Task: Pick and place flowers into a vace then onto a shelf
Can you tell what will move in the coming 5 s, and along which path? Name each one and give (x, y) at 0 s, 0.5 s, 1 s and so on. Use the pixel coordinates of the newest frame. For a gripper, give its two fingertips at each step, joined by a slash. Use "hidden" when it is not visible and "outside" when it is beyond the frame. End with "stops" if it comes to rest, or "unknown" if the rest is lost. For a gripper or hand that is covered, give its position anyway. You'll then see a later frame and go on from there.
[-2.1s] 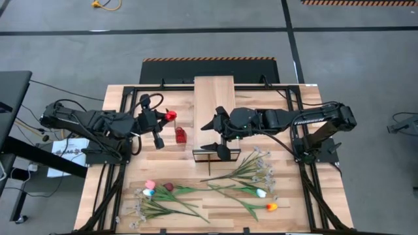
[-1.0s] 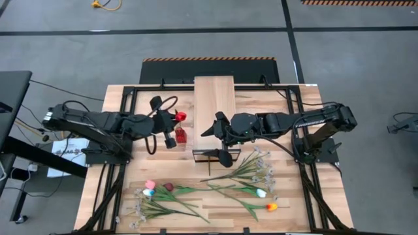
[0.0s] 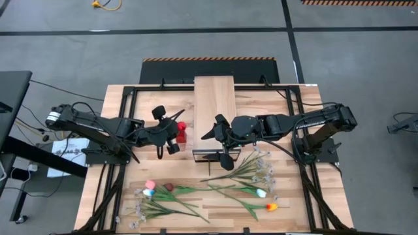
red tulip: (181, 127) (179, 126) (187, 125) (190, 131) stops
robot's left gripper: (183, 124)/(183, 125) (183, 124)/(184, 129) (174, 119)/(176, 125) (164, 117)/(167, 122) (151, 118)/(153, 124) (159, 137)/(161, 144) (164, 143)/(164, 150) stops
robot's right gripper: (203, 157)/(201, 139) (202, 157)/(201, 139) (203, 154)/(203, 137) (209, 149)/(210, 133) (228, 144)/(226, 126) (237, 160)/(235, 141) (252, 182)/(246, 164) (245, 204)/(239, 188) (243, 215)/(240, 200) (253, 226)/(252, 213) (257, 223)/(258, 210)

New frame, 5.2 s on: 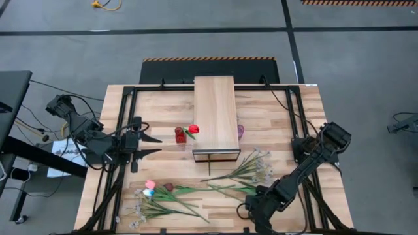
yellow-orange tulip: (250, 204) (250, 204) (250, 204) (250, 204) (250, 204) (250, 204) (250, 204) (250, 206) (248, 207) (239, 196) (230, 180)
robot's left gripper: (163, 143)/(162, 149) (163, 143)/(162, 150) (163, 146)/(162, 152) (163, 146)/(162, 152) (163, 145)/(162, 152) (163, 145)/(162, 152) (163, 145)/(162, 152) (163, 145)/(162, 152) (163, 148)/(162, 155) (173, 148)/(172, 155) (187, 151)/(186, 158)
robot's right gripper: (256, 225)/(256, 211) (259, 213)/(260, 200) (258, 211)/(259, 198) (259, 214)/(260, 201) (260, 213)/(261, 200) (259, 211)/(259, 205) (259, 212)/(259, 203) (259, 207)/(259, 205) (255, 216)/(255, 216) (254, 196)/(253, 195) (248, 179)/(248, 178)

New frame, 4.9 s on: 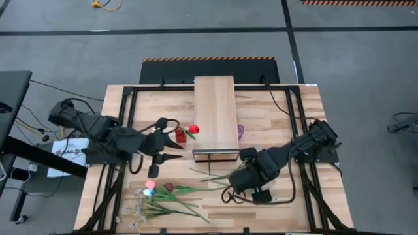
yellow-orange tulip: (231, 180) (224, 180) (228, 178) (228, 178) (228, 177) (228, 175) (228, 174) (226, 167) (221, 151) stops
robot's left gripper: (184, 149)/(183, 156) (199, 160)/(197, 167) (209, 161)/(207, 166) (214, 172)/(211, 178) (215, 176)/(212, 181) (213, 181)/(209, 186) (209, 186)/(205, 191) (209, 177)/(205, 182) (202, 145)/(198, 151) (197, 150)/(192, 155) (208, 151)/(205, 157)
robot's right gripper: (251, 180)/(251, 180) (245, 178)/(245, 177) (243, 180)/(243, 179) (241, 176)/(241, 175) (239, 172)/(239, 171) (240, 174)/(240, 173) (241, 175)/(240, 174) (235, 163)/(235, 163) (227, 143)/(227, 143) stops

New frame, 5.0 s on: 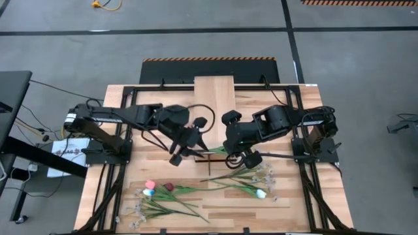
yellow-orange tulip: (222, 148) (221, 148) (223, 147) (222, 150) (220, 153) (221, 152) (219, 145) (207, 125) (186, 92) (177, 103) (163, 101)
robot's left gripper: (208, 151)/(205, 157) (210, 152)/(207, 157) (210, 150)/(207, 156) (210, 146)/(208, 152) (211, 144)/(209, 150) (210, 145)/(210, 145) (207, 142)/(207, 142) (194, 127)/(194, 127) (176, 101)/(176, 101) (170, 112)/(170, 112) (160, 110)/(160, 110)
robot's right gripper: (229, 145)/(229, 144) (229, 144)/(229, 144) (232, 145)/(232, 144) (227, 148)/(227, 147) (226, 150)/(225, 150) (226, 150)/(225, 150) (229, 149)/(227, 140) (235, 149)/(232, 137) (233, 137)/(231, 125) (239, 127)/(237, 114) (248, 135)/(246, 122)

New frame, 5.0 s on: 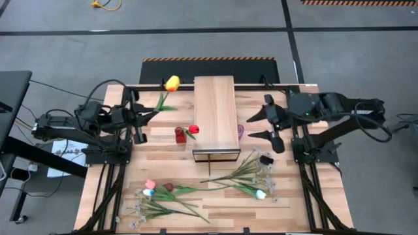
yellow-orange tulip: (163, 101) (166, 104) (169, 108) (185, 113) (187, 112) (187, 112) (187, 114) (187, 117) (188, 118) stops
robot's left gripper: (160, 110)/(160, 110) (163, 112)/(163, 112) (167, 116)/(167, 116) (184, 119)/(184, 120) (186, 118)/(186, 118) (185, 118)/(185, 118) (185, 120)/(185, 120) (185, 123)/(185, 123) stops
robot's right gripper: (248, 135)/(246, 122) (255, 140)/(254, 128) (255, 154)/(252, 143) (258, 164)/(253, 152) (258, 165)/(253, 153) (250, 168)/(245, 156) (225, 135)/(226, 123) (199, 124)/(201, 113) (187, 119)/(187, 110) (186, 116)/(187, 112) (187, 116)/(187, 116)

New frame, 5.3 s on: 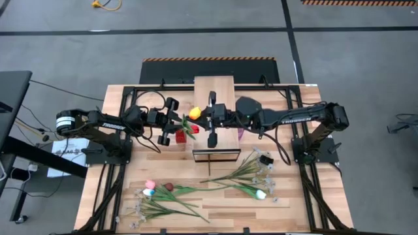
yellow-orange tulip: (188, 122) (188, 118) (188, 115) (187, 112) (185, 113) (183, 117) (182, 121) (179, 123) (179, 122) (179, 123) (180, 118)
robot's left gripper: (187, 122)/(187, 125) (185, 122)/(184, 128) (179, 120)/(178, 126) (174, 119)/(174, 125) stops
robot's right gripper: (186, 117)/(186, 117) (185, 113)/(185, 113) (186, 110)/(186, 110) (186, 109)/(186, 109) (182, 111)/(182, 111) (181, 114)/(181, 114) (179, 117)/(179, 117) (176, 121)/(176, 121) (176, 121)/(176, 121) (176, 121)/(176, 121) (177, 117)/(177, 117)

